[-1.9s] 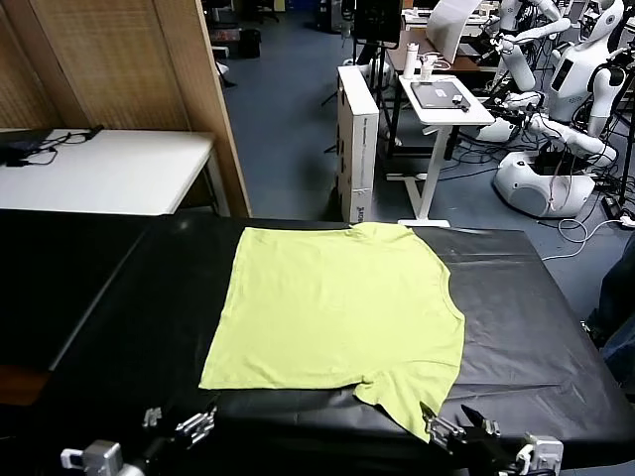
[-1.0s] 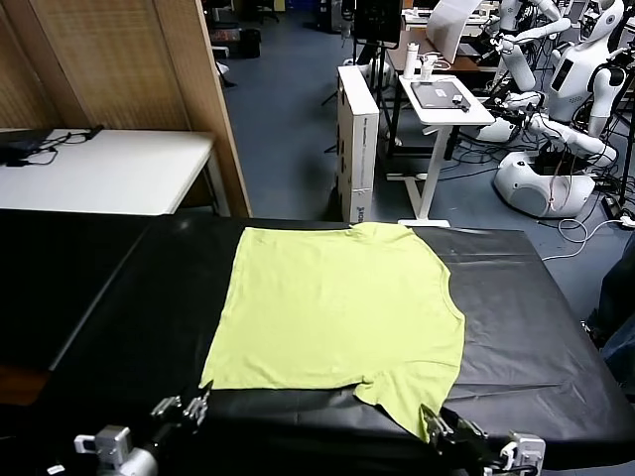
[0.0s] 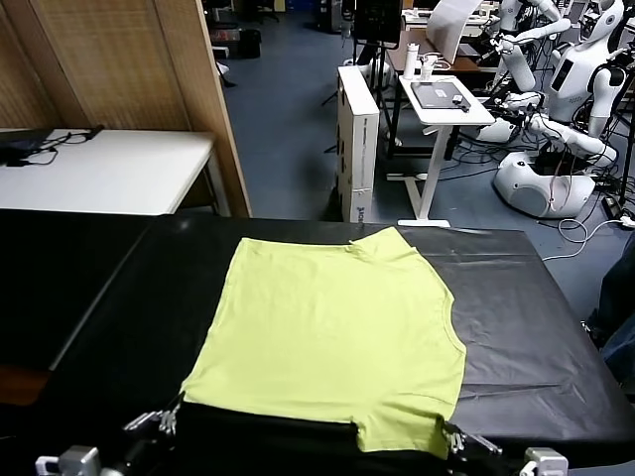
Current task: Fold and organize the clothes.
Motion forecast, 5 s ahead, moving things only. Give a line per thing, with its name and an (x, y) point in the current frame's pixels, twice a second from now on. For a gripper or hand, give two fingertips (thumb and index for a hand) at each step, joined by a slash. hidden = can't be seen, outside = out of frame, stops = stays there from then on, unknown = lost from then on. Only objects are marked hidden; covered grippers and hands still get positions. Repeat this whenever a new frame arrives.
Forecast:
lime green T-shirt: (336, 339) (339, 311) (336, 305) (335, 301) (335, 298) (337, 297) (337, 297) (336, 299) (324, 314) (307, 332) (301, 337)
robot's left gripper: (188, 377)/(191, 377) (198, 325)/(201, 324) (208, 310)/(211, 309) (208, 306)/(211, 306) (202, 309)/(219, 308) (188, 325)/(225, 324) (194, 340)/(231, 338) (210, 338)/(213, 338) (183, 357)/(187, 357) (152, 382)/(164, 381) (127, 374)/(172, 373)
robot's right gripper: (439, 390)/(435, 389) (437, 337)/(433, 337) (423, 306)/(420, 306) (425, 295)/(422, 296) (431, 298)/(414, 300) (464, 321)/(427, 327) (472, 344)/(434, 352) (454, 351)/(450, 352) (447, 377)/(444, 378) (441, 386)/(427, 389) (449, 363)/(410, 375)

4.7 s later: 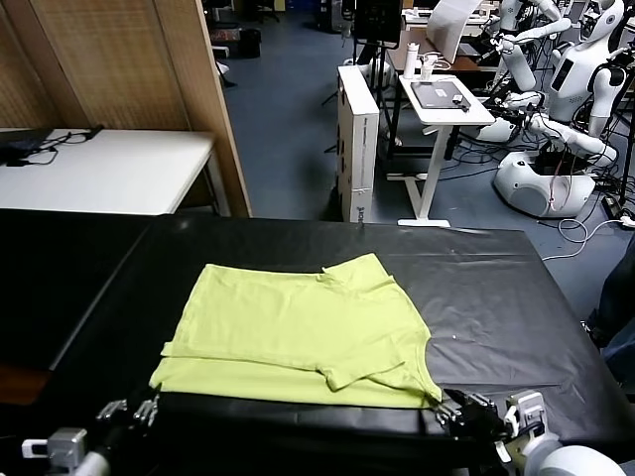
lime green T-shirt: (301, 337) (301, 337) (301, 337) (301, 337) (301, 337) (301, 337) (301, 337) (301, 336) (303, 339) (305, 356) (305, 357)
robot's left gripper: (136, 385)/(171, 384) (140, 341)/(181, 338) (170, 278)/(204, 275) (188, 262)/(219, 259) (192, 267)/(222, 265) (198, 270)/(222, 268) (210, 265)/(213, 265) (202, 262)/(205, 261) (192, 277)/(195, 277) (185, 318)/(188, 318) (179, 335)/(185, 336)
robot's right gripper: (450, 383)/(417, 392) (452, 328)/(415, 340) (444, 266)/(411, 273) (419, 265)/(388, 271) (406, 266)/(375, 272) (395, 269)/(373, 274) (385, 272)/(383, 273) (395, 259)/(392, 259) (415, 284)/(412, 285) (406, 331)/(403, 333) (401, 348)/(397, 351)

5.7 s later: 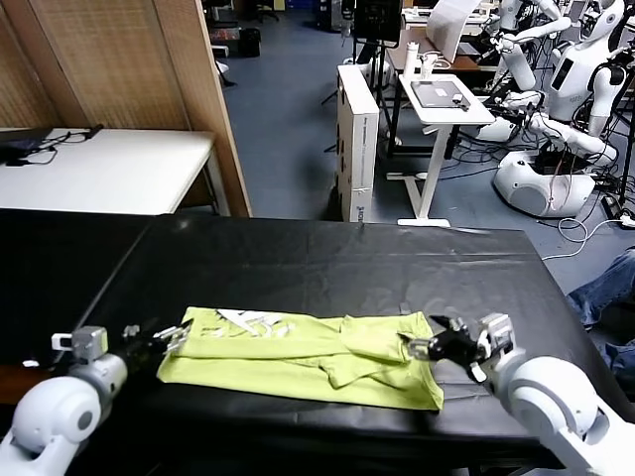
lime green T-shirt: (305, 358) (305, 358) (305, 358) (301, 353) (298, 349) (297, 347) (297, 347) (297, 347) (297, 347) (294, 347) (290, 346)
robot's left gripper: (163, 313)/(200, 314) (175, 309)/(210, 308) (183, 310)/(213, 308) (191, 309)/(194, 309) (183, 304)/(187, 304) (159, 309)/(191, 305) (153, 329)/(179, 324) (159, 338)/(185, 332) (172, 341)/(197, 335) (179, 340)/(196, 335) (175, 335)/(179, 334)
robot's right gripper: (437, 309)/(402, 322) (442, 307)/(408, 313) (433, 314)/(402, 318) (421, 313)/(415, 313) (415, 306)/(410, 307) (441, 276)/(407, 281) (471, 288)/(435, 292) (476, 294)/(438, 297) (471, 293)/(434, 296) (464, 296)/(427, 300) (459, 300)/(423, 303)

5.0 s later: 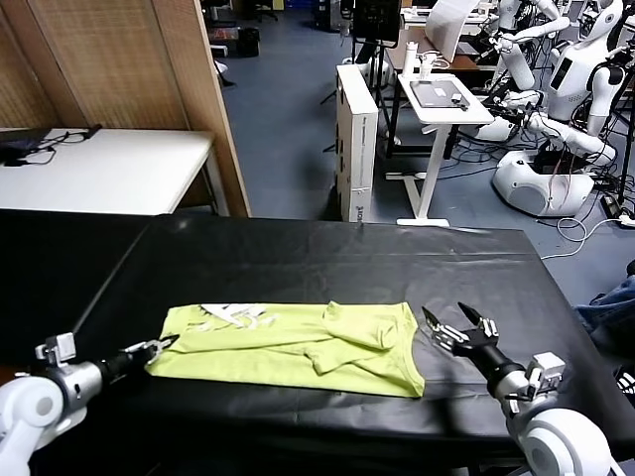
lime green T-shirt: (290, 346) (282, 346) (275, 345) (280, 345) (288, 345) (296, 345) stops
robot's left gripper: (175, 335)/(179, 334) (123, 325)/(127, 324) (228, 320)/(231, 320) (291, 317)/(294, 317) (314, 318)/(317, 318) (330, 324)/(333, 324) (337, 331)/(341, 331) (333, 333)/(348, 332) (303, 316)/(331, 314) (260, 316)/(289, 312) (258, 321)/(287, 317)
robot's right gripper: (459, 300)/(423, 303) (452, 301)/(416, 304) (472, 317)/(433, 320) (474, 328)/(435, 331) (472, 329)/(433, 332) (471, 329)/(433, 332) (472, 330)/(434, 333) (466, 329)/(428, 334) (422, 327)/(387, 344) (376, 345)/(347, 380) (354, 365)/(329, 401)

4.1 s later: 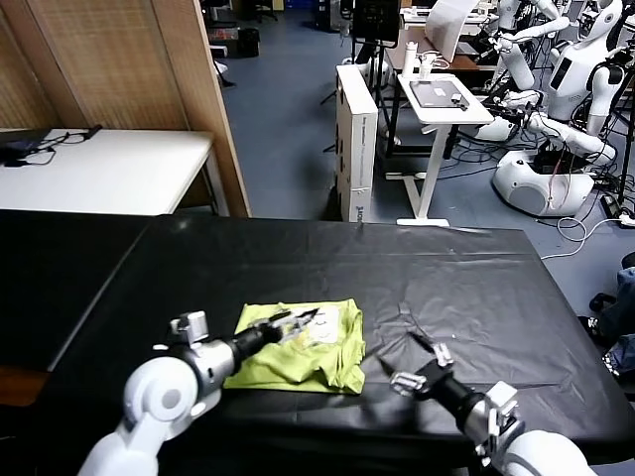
human hand: outside outside outside outside (619, 257)/(619, 265) (616, 250)/(618, 258) outside (615, 242)/(611, 236) stops
robot's left gripper: (290, 312)/(318, 310) (259, 317)/(288, 313) (259, 321)/(287, 317) (259, 322)/(287, 319) (259, 324)/(287, 320) (243, 325)/(273, 324) (208, 307)/(241, 302) (214, 326)/(246, 318) (225, 334)/(256, 326) (229, 338)/(259, 330) (245, 333)/(252, 331)
robot's right gripper: (405, 330)/(372, 353) (371, 351)/(342, 386) (352, 366)/(326, 402) (341, 378)/(336, 384) (364, 368)/(361, 371) (383, 351)/(355, 379) (394, 335)/(360, 361) (395, 330)/(361, 355) stops

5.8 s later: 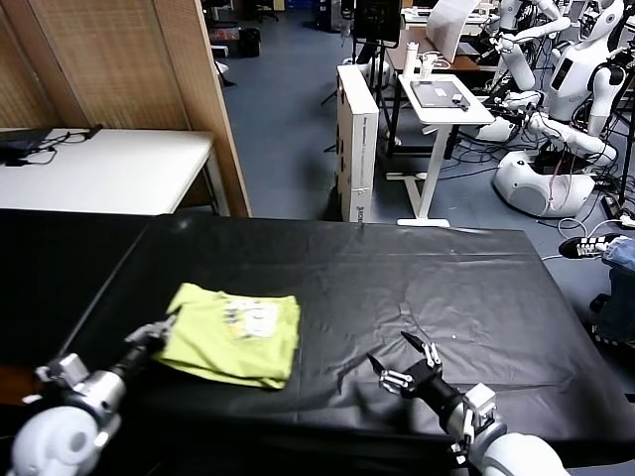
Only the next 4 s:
lime green T-shirt: (230, 336) (144, 304) (224, 314) (274, 337) (273, 338) (276, 338) (287, 339) (325, 346) (325, 346)
robot's left gripper: (183, 306)/(187, 305) (122, 265)/(126, 265) (265, 298)/(269, 297) (282, 314)/(309, 312) (258, 317)/(290, 314) (253, 318)/(285, 313) (234, 311)/(266, 305) (223, 308)/(255, 301) (205, 298)/(240, 295)
robot's right gripper: (401, 329)/(366, 350) (401, 332)/(366, 352) (402, 337)/(367, 357) (391, 340)/(356, 354) (364, 343)/(330, 346) (342, 350)/(315, 355) (337, 353)/(334, 354) (391, 344)/(387, 345) (416, 331)/(379, 341)

